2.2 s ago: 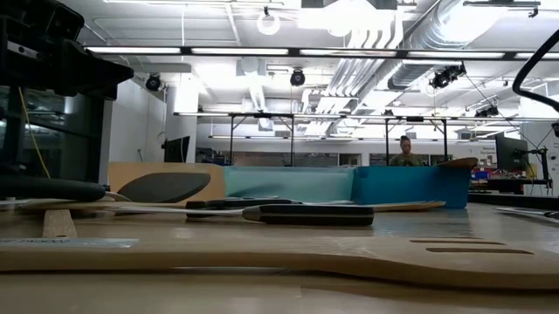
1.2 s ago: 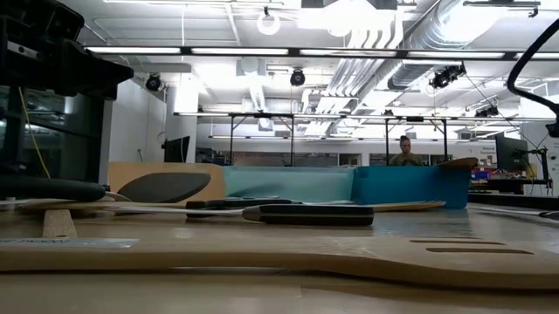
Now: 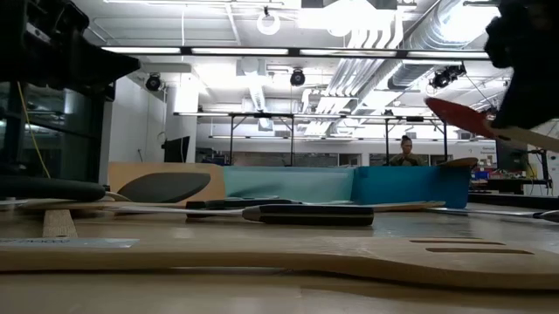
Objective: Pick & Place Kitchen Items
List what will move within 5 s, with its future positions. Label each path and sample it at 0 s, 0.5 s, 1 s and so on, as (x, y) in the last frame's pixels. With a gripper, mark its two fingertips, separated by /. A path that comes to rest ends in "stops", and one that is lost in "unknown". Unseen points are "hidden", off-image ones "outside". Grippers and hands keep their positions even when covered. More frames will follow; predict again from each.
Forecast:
red spatula with wooden handle: (519, 135) (403, 94) (315, 73) (292, 65) (292, 67) (293, 69) (293, 73) (291, 79) (272, 98) (266, 113) (265, 126)
robot's left gripper: (140, 68)/(139, 67) (148, 51)/(137, 36) (179, 49)/(174, 35) (252, 58)/(252, 47) (296, 71)/(297, 59) (304, 64)/(305, 56) (303, 66)/(304, 62) (298, 79)/(300, 77) (277, 93)/(280, 93) (271, 110)/(274, 111) (274, 120)/(276, 120)
robot's right gripper: (494, 129)/(499, 135) (383, 54)/(385, 60) (314, 34)/(316, 39) (297, 27)/(297, 31) (298, 24)/(297, 28) (297, 32)/(297, 37) (296, 35)/(297, 44) (307, 53)/(312, 65) (314, 67)/(321, 80) (317, 74)/(324, 86) (321, 84)/(330, 95)

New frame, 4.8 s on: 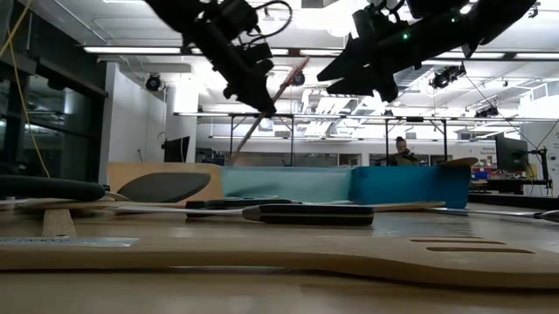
red spatula with wooden handle: (262, 119) (270, 138) (274, 152) (288, 173) (291, 177) stops
robot's left gripper: (270, 112)/(273, 112) (276, 137)/(279, 137) (275, 156)/(278, 157) (276, 156)/(280, 157) (273, 157)/(279, 158) (265, 126)/(267, 125) (241, 124)/(241, 124) (233, 94)/(233, 94) (222, 95)/(222, 95) (224, 94)/(224, 94) (226, 91)/(226, 90)
robot's right gripper: (319, 79)/(327, 91) (337, 96)/(349, 104) (351, 69)/(363, 79) (352, 71)/(364, 80) (353, 73)/(365, 82) (365, 98)/(376, 106) (367, 98)/(369, 107) (369, 129)/(361, 130) (393, 183)/(376, 179) (385, 198)/(367, 195) (388, 215)/(370, 211)

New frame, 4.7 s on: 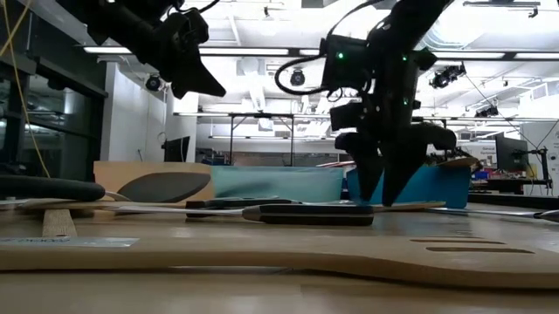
wooden spoon: (360, 207) (362, 207) (366, 208) (383, 163) (389, 177) (390, 202) (390, 202) (391, 202) (391, 202) (395, 185) (410, 143)
dark-handled utensil: (262, 205) (258, 204) (248, 204) stops
robot's right gripper: (386, 203)/(369, 199) (389, 216)/(374, 213) (389, 214)/(383, 213) (401, 165)/(397, 168) (403, 116)/(403, 117) (395, 152)/(395, 153) (385, 194)/(384, 194) (384, 206)/(384, 204) (385, 210)/(384, 210) (382, 194)/(383, 195) (395, 138)/(396, 140)

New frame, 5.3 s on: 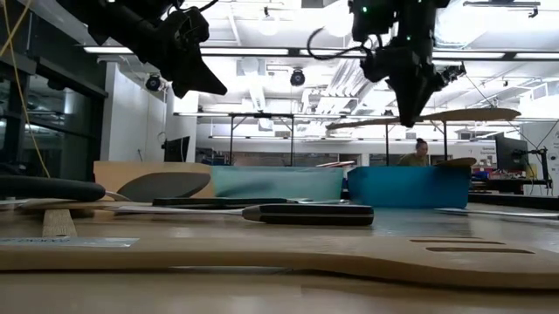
wooden spoon: (424, 119) (422, 133) (420, 147) (416, 164) (412, 176) stops
robot's right gripper: (408, 125)/(411, 126) (416, 134)/(421, 135) (412, 153)/(418, 154) (404, 169)/(409, 171) (403, 172)/(410, 173) (416, 142)/(423, 144) (481, 128)/(487, 128) outside outside outside outside

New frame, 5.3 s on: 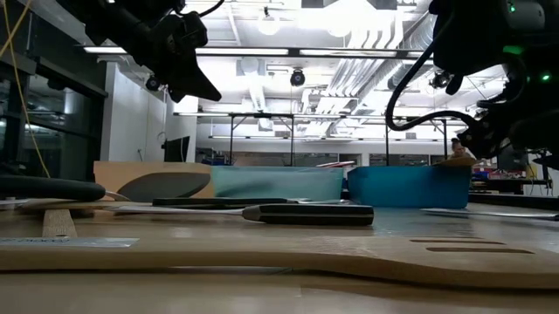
black-handled steel knife: (521, 215) (513, 185) (392, 107) (327, 66) (287, 40) (270, 33) (265, 35) (260, 37) (246, 63) (231, 90) (207, 118)
robot's left gripper: (220, 97)/(220, 97) (220, 97)/(220, 97) (225, 91)/(225, 91) (233, 76)/(233, 76) (252, 56)/(250, 46) (264, 67)/(261, 54) (266, 62)/(263, 48) (265, 59)/(263, 53) (261, 72)/(260, 66) (225, 110)/(228, 108) (186, 140)/(191, 140)
robot's right gripper: outside (542, 200)/(545, 200) (392, 116)/(395, 120) (304, 55)/(306, 60) (281, 42)/(283, 47) (267, 36)/(268, 40) (258, 30)/(260, 35) (258, 32)/(260, 37) (259, 30)/(265, 48) (267, 56)/(278, 74) (267, 60)/(278, 78)

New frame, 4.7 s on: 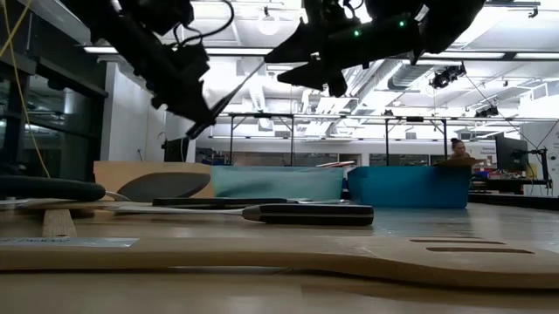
black-handled steel knife: (225, 100) (194, 130) (176, 153) (173, 170) (170, 182) stops
robot's left gripper: (208, 123)/(212, 123) (172, 149)/(177, 149) (153, 161)/(158, 162) (142, 185)/(147, 186) (141, 187)/(148, 190) (149, 180)/(156, 182) (152, 160)/(159, 159) (110, 151)/(117, 150) (30, 144)/(38, 143) outside outside
robot's right gripper: (267, 59)/(278, 77) (267, 60)/(278, 78) (267, 61)/(279, 79) (267, 63)/(279, 81) (268, 65)/(279, 83) (271, 79)/(283, 95) (274, 89)/(285, 105) (280, 104)/(292, 117) (284, 111)/(296, 122) stops

